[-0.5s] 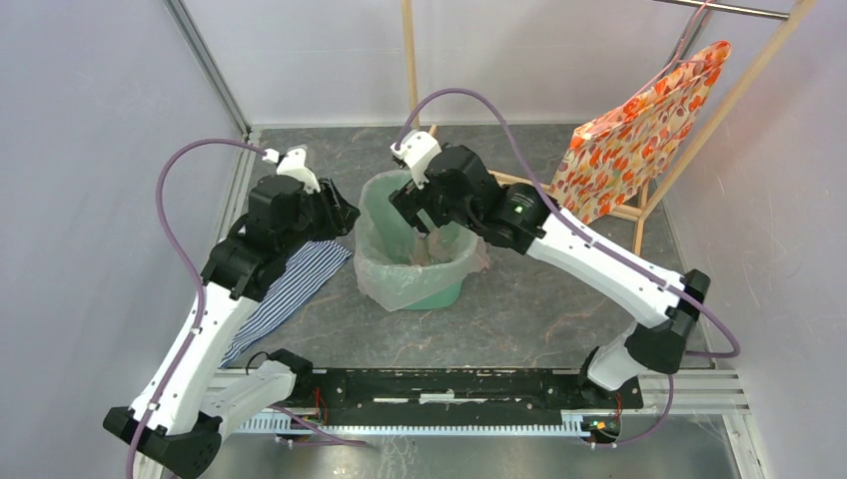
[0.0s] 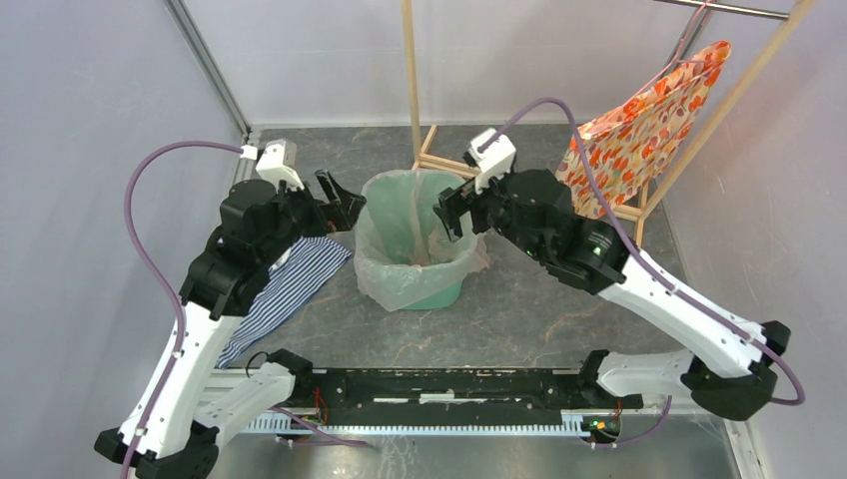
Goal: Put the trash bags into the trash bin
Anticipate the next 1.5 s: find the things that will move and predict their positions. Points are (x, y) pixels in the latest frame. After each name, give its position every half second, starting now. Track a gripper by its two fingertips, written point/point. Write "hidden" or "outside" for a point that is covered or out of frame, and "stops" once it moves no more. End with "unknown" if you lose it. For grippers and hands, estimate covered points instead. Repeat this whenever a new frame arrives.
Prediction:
robot's right gripper: (436, 204)/(475, 177) (469, 216)/(510, 195) stops

